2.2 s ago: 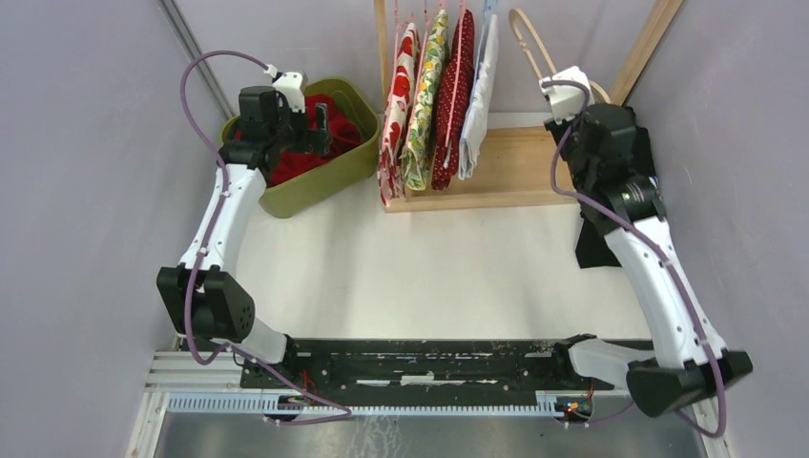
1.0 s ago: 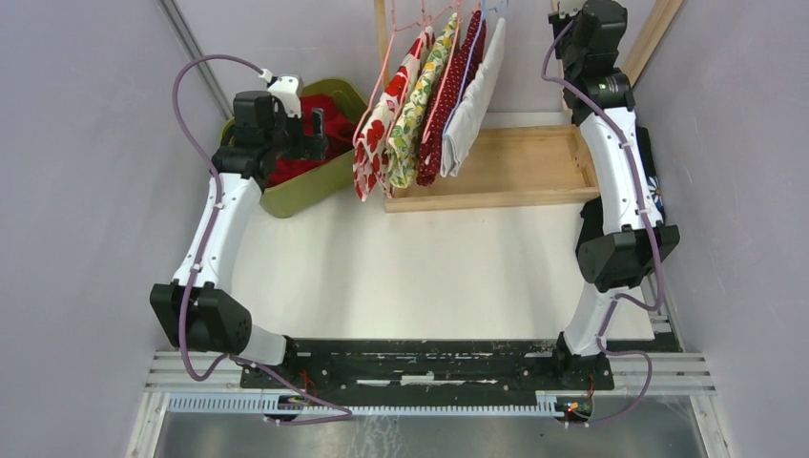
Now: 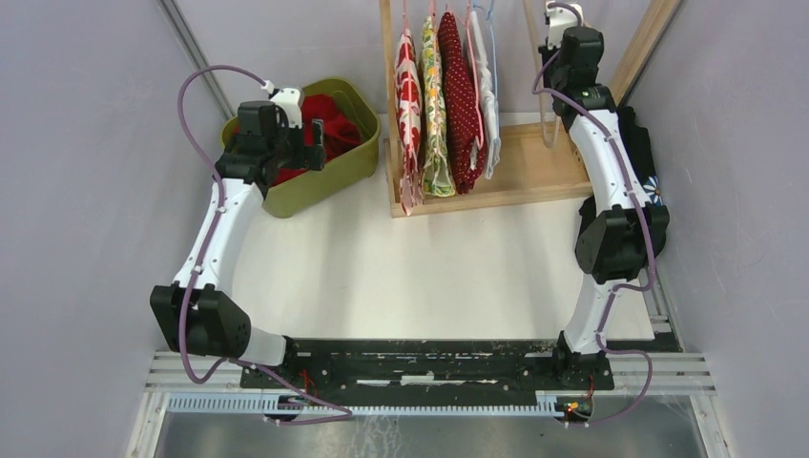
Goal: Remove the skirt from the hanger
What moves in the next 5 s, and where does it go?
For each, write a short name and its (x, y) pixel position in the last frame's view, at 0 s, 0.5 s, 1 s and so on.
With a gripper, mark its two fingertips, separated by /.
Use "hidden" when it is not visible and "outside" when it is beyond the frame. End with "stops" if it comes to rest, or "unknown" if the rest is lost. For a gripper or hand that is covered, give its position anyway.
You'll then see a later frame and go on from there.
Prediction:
wooden hanger: (546, 70) (553, 73) (564, 54) (562, 36) (544, 41) (533, 107) (528, 158) stops
robot's left gripper: (288, 150)/(324, 155) (288, 155)/(324, 160) (289, 160)/(325, 165) (285, 162)/(321, 166) (284, 164)/(321, 168) (285, 165)/(321, 169) (286, 166)/(322, 170) (299, 168)/(333, 173) (299, 171)/(333, 175) (302, 170)/(335, 170) (303, 165)/(336, 166)
robot's right gripper: (557, 64)/(557, 64) (563, 66)/(563, 66) (581, 32)/(581, 32) (566, 1)/(566, 1) (560, 10)/(564, 9) (551, 44)/(557, 43) (555, 70)/(572, 65) (539, 125)/(558, 112) (526, 144)/(541, 132) (531, 162)/(544, 152) (531, 162)/(544, 152)

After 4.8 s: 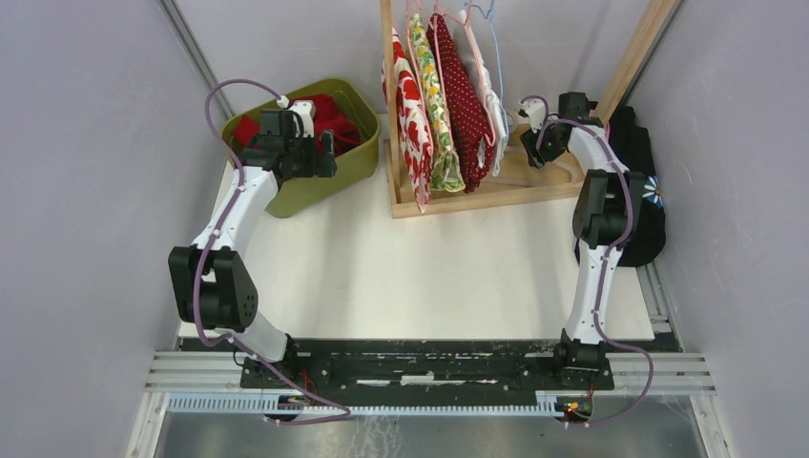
wooden hanger: (528, 158) (528, 158) (529, 153) (532, 142) (537, 127) (552, 85) (547, 58) (553, 73) (568, 57) (585, 35) (593, 34)
robot's left gripper: (302, 167)/(336, 168) (306, 159)/(338, 159) (308, 150)/(340, 150) (309, 156)/(341, 157) (304, 161)/(338, 164) (309, 167)/(342, 170) (309, 167)/(343, 171) (314, 167)/(347, 172) stops
robot's right gripper: (530, 164)/(544, 154) (532, 160)/(546, 151) (542, 158)/(545, 156) (547, 148)/(547, 148) (558, 135)/(559, 135) (611, 103)/(613, 101) (618, 64)/(620, 63) (616, 111)/(618, 110) (637, 90)/(639, 89) (641, 50)/(644, 48) (623, 53)/(627, 51)

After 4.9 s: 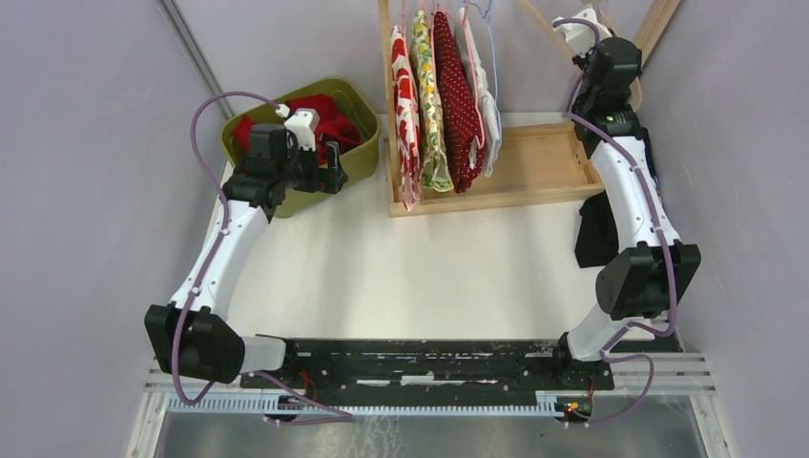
wooden hanger: (592, 33) (602, 44) (603, 52) (588, 26) (589, 28) (589, 31) (586, 42) (582, 48) (582, 48) (586, 48) (590, 48)
robot's right gripper: (625, 53)/(627, 52) (602, 63)/(642, 43) (590, 54)/(633, 38) (538, 93)/(573, 82) (531, 97)/(552, 97) (521, 105)/(537, 105) (510, 64)/(529, 63) (493, 65)/(510, 64) (501, 60)/(518, 58) (491, 61)/(509, 59) (479, 55)/(496, 52)

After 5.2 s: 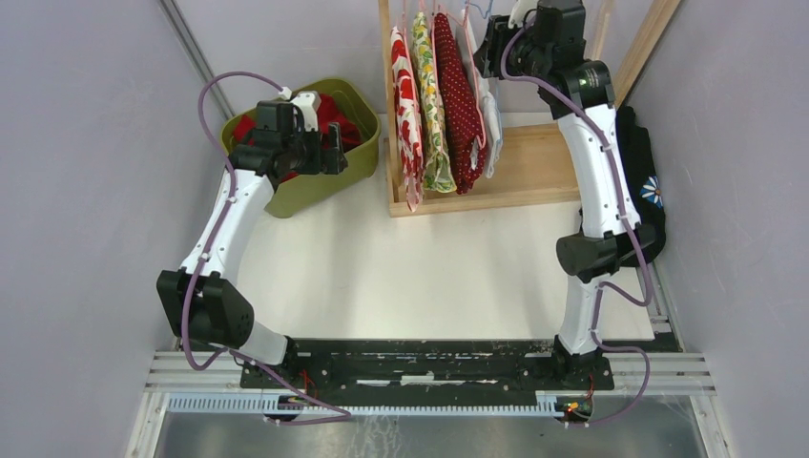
white skirt: (484, 95) (489, 92) (498, 89) (513, 115) (529, 178) (534, 215) (531, 214) (530, 215) (529, 217) (527, 221) (518, 228)
blue wire hanger: (490, 76) (498, 72) (509, 66) (524, 86) (534, 137) (539, 171) (536, 173) stops
robot's left gripper: (313, 163)/(346, 164) (311, 165)/(344, 166) (311, 165)/(344, 166) (323, 161)/(353, 164) (343, 173)/(370, 180) (401, 202)/(427, 218) (458, 221)/(486, 246) (494, 209)/(519, 236) (520, 215)/(541, 244) (540, 229)/(546, 239) (529, 238)/(529, 238)
robot's right gripper: (472, 58)/(489, 56) (482, 55)/(482, 55) (501, 42)/(501, 42) (513, 76)/(513, 76) (542, 135)/(542, 135) (537, 179)/(537, 179) (534, 176)/(534, 176) (529, 177)/(529, 177) stops

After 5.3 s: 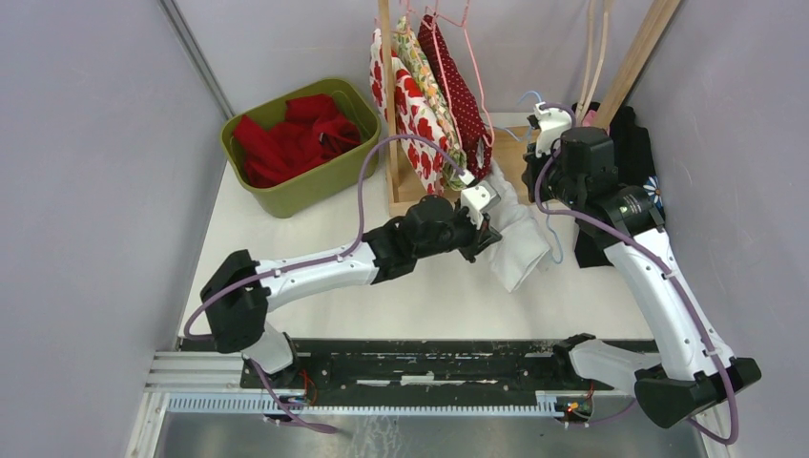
white skirt: (513, 233) (501, 224) (487, 211) (509, 205) (505, 208) (505, 188) (509, 185) (511, 188) (511, 191) (505, 197) (471, 191)
blue wire hanger: (531, 175) (529, 173) (526, 171) (525, 169) (525, 166) (522, 159) (520, 156) stops
robot's left gripper: (500, 236)/(500, 236) (472, 245)/(472, 245) (462, 195)/(462, 195) (429, 147)/(429, 147) (477, 213)/(498, 245) (507, 227)/(529, 259) (501, 212)/(533, 235) (506, 215)/(537, 239) (516, 212)/(537, 228) (509, 227)/(511, 229) (466, 177)/(469, 180)
robot's right gripper: (524, 176)/(524, 176) (522, 176)/(522, 176) (521, 173)/(521, 173) (519, 173)/(519, 173) (519, 169)/(519, 169) (516, 162)/(516, 162) (513, 158)/(513, 158) stops

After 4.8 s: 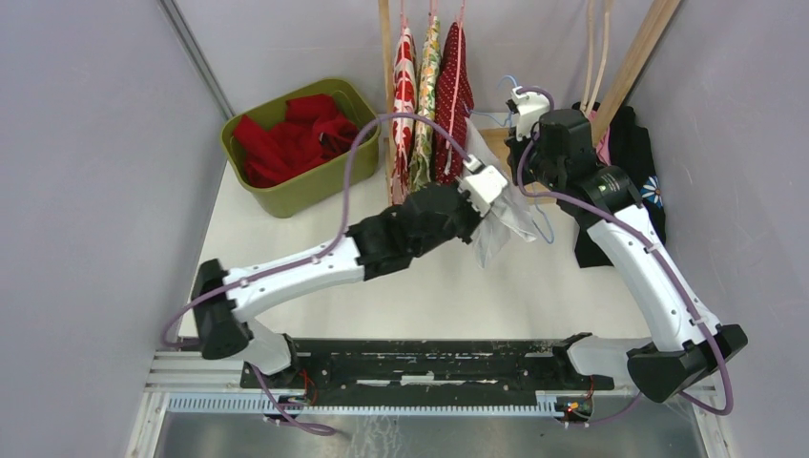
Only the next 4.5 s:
white skirt: (498, 202) (403, 180) (283, 158) (268, 170) (289, 156) (289, 149) (260, 150) (425, 161) (347, 72) (276, 89)
blue wire hanger: (516, 157) (517, 153) (519, 148) (508, 126) (504, 122) (502, 119) (502, 119) (508, 121) (514, 129) (517, 133)
robot's left gripper: (488, 203)/(490, 206) (421, 155)/(424, 158) (267, 109)/(272, 111) (253, 115)/(257, 117) (259, 126)/(263, 127) (296, 82)/(301, 83) (267, 94)/(271, 95) (440, 101)/(444, 104) (356, 27)/(359, 29) (272, 38)/(275, 39)
robot's right gripper: (509, 159)/(509, 159) (515, 154)/(515, 154) (520, 151)/(520, 151) (509, 126)/(509, 126) (501, 120)/(501, 120) (501, 120)/(501, 120) (500, 120)/(500, 120) (507, 121)/(507, 121) (513, 127)/(513, 127) (516, 130)/(516, 130)

